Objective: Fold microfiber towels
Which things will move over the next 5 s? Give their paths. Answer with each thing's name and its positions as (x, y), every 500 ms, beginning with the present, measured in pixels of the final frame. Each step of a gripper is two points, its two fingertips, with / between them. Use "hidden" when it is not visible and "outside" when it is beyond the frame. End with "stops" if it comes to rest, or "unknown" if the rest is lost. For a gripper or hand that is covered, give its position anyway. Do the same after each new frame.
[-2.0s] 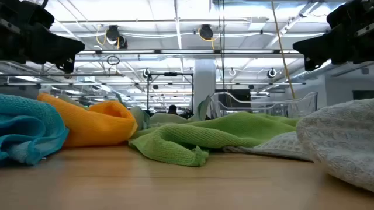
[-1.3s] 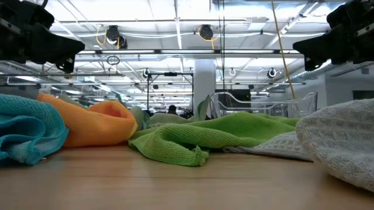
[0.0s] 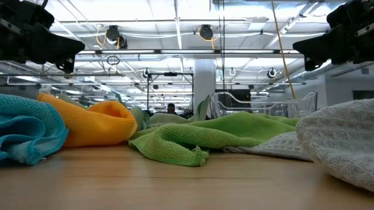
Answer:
robot's left gripper: (83, 48)/(81, 46) (83, 47)/(81, 46) (83, 47)/(81, 46) (83, 47)/(81, 46) (83, 47)/(81, 46) (84, 35)/(82, 34) outside outside (109, 13)/(107, 11) (139, 33)/(134, 27) (183, 52)/(179, 40)
robot's right gripper: (294, 57)/(294, 57) (294, 57)/(294, 57) (294, 47)/(294, 47) (286, 4)/(286, 4) outside outside (244, 5)/(244, 5) (239, 18)/(239, 18) (269, 52)/(268, 55) (330, 92)/(320, 97) (337, 140)/(327, 138)

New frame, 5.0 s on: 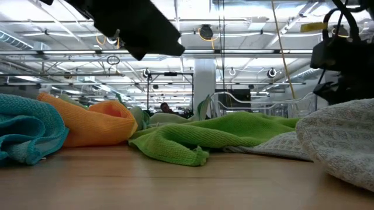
bright green microfiber towel: (216, 135) (224, 131) (224, 122) (222, 111) (219, 103) (210, 105) (197, 102) (172, 82) (146, 61) (176, 71) (191, 75)
robot's left gripper: (183, 52)/(179, 40) (207, 19)/(207, 6) (211, 15)/(213, 5) (219, 36)/(227, 33) (211, 1)/(212, 1) (194, 3)/(195, 3) (197, 2)/(197, 2) outside outside outside outside
robot's right gripper: (337, 140)/(327, 138) (311, 117)/(310, 117) (235, 19)/(235, 20) (227, 18)/(227, 18) (245, 30)/(242, 40) (267, 74)/(261, 85) (236, 122)/(243, 124) (245, 119)/(245, 119) outside outside (231, 11)/(231, 11)

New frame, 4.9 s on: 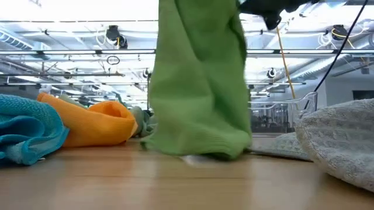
bright green microfiber towel: (200, 79) (157, 59) (215, 65) (196, 84) (190, 106) (192, 122) (195, 116) (193, 118) (193, 125) (194, 131) (197, 131)
robot's left gripper: outside outside outside outside (114, 56)/(112, 53) (140, 108)/(137, 108) (177, 56)/(175, 58) (176, 83)/(175, 83) (165, 98)/(165, 98) (160, 103)/(162, 96) (189, 68)/(192, 49)
robot's right gripper: (236, 12)/(236, 12) outside outside outside (271, 26)/(271, 26) (273, 79)/(273, 79) (273, 77)/(273, 77) (275, 88)/(275, 88) (285, 86)/(281, 93) (304, 84)/(301, 101) (336, 98)/(327, 115)

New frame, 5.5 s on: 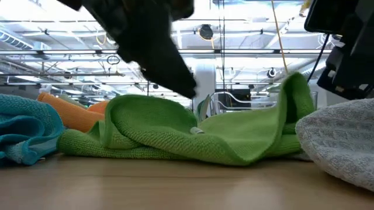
bright green microfiber towel: (199, 131) (199, 131) (200, 131) (216, 116) (232, 102) (252, 88) (213, 79) (229, 20) (230, 66) (231, 93) (230, 93)
robot's left gripper: (195, 98)/(194, 91) (186, 123)/(180, 121) (181, 116)/(181, 116) (175, 101)/(175, 101) (177, 92)/(177, 91) (175, 80)/(175, 79) outside outside outside outside outside
robot's right gripper: (352, 63)/(338, 84) (325, 61)/(321, 82) (315, 73)/(308, 100) (295, 120)/(293, 137) (282, 106)/(282, 107) (303, 11)/(303, 11) (269, 0)/(269, 1) outside (312, 28)/(310, 33) (320, 24)/(307, 50) (299, 118)/(289, 119)

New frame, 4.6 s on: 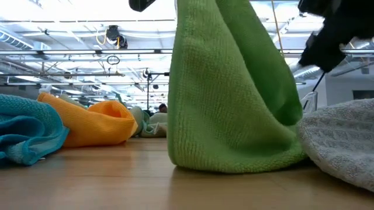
bright green microfiber towel: (231, 93) (230, 93) (234, 89) (242, 81) (246, 77) (239, 70) (214, 58) (237, 65) (234, 79) (209, 121) (205, 125)
robot's left gripper: outside outside outside outside outside outside outside outside outside (154, 75)/(154, 75) (154, 95)/(154, 95)
robot's right gripper: (309, 51)/(298, 69) (299, 126)/(289, 126) (289, 126)/(288, 126) (295, 52)/(292, 56) (295, 42)/(295, 43) outside outside outside outside (328, 106)/(328, 106) (294, 109)/(294, 109)

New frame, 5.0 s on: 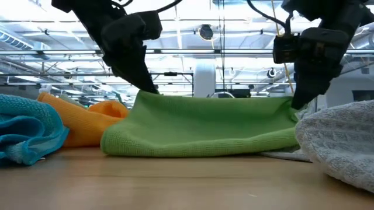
bright green microfiber towel: (205, 125) (208, 133) (209, 137) stops
gray waffle towel: (330, 144) (330, 144) (332, 144) (334, 145) (337, 145) stops
robot's left gripper: (154, 95)/(154, 95) (155, 97)/(157, 95) (138, 79)/(141, 70) (127, 144)/(130, 140) (136, 120)/(140, 107) (146, 36)/(146, 19) (150, 49)/(151, 32) (151, 79)/(145, 79) (128, 30)/(117, 21) (31, 33)/outside (44, 34)/(12, 28)
robot's right gripper: (294, 109)/(294, 109) (295, 105)/(296, 108) (315, 67)/(316, 76) (329, 117)/(329, 118) outside (353, 75)/(352, 76) (317, 67)/(317, 67) (265, 57)/(265, 58) (239, 4)/(239, 6) outside (116, 101)/(129, 102)

